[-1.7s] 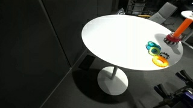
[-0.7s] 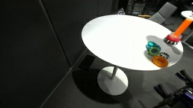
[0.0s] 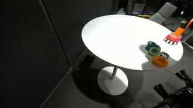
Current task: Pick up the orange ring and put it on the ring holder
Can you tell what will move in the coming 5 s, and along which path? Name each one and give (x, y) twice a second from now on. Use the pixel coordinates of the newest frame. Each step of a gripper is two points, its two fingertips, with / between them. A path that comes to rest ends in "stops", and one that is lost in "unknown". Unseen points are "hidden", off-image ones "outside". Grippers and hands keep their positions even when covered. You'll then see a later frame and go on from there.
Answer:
gripper: outside/(183, 28) (192, 33)/(177, 36) (192, 34)/(177, 37) (183, 41)/(169, 44) (179, 50)/(166, 52) (174, 55)/(162, 57) (168, 58)/(157, 60) (167, 59)/(156, 61) (167, 60)/(156, 62) (167, 58)/(156, 60) (167, 57)/(156, 58)

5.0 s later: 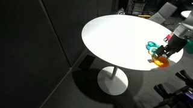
orange ring: (161, 61) (161, 61) (161, 61) (161, 61) (161, 61) (161, 61) (161, 61) (162, 60) (165, 58) (167, 57) (167, 57)
small black and white ring: (164, 56) (164, 56) hidden hidden hidden hidden hidden hidden hidden (170, 47) (170, 47)
gripper: (167, 57)/(156, 58) (167, 57)/(156, 58) (166, 58)/(155, 60) (166, 59)/(155, 60) (166, 59)/(155, 61) (166, 59)/(156, 61) (164, 60)/(157, 61) (166, 60)/(158, 61) (171, 54)/(163, 56) (174, 47)/(167, 49) (177, 48)/(166, 50)

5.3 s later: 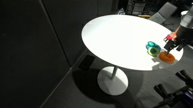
orange ring: (167, 57) (167, 57) (167, 57) (169, 57) (173, 56) (179, 49) (185, 40) (191, 31) (192, 25) (192, 21) (192, 17)
gripper: (178, 51)/(166, 54) (175, 54)/(164, 57) (171, 55)/(161, 58) (168, 58)/(161, 61) (169, 59)/(167, 59) (177, 52)/(175, 52) (183, 41)/(181, 42) (188, 32)/(185, 32) (192, 24)/(190, 25) (192, 20)/(190, 21) (191, 18)/(189, 18)

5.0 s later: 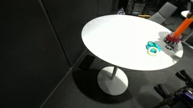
orange ring: (192, 17) (192, 16) (192, 16) (192, 17) (190, 19) (190, 20) (189, 20) (188, 20) (187, 20) (188, 20) (187, 22)
gripper: (191, 18)/(189, 18) (190, 16)/(188, 17) (190, 16)/(188, 16) (188, 17)/(185, 17) (185, 19)/(183, 19) (185, 20)/(183, 20) (189, 19)/(179, 19) (192, 18)/(178, 18) (192, 19)/(178, 18) outside/(180, 18) outside/(181, 18)

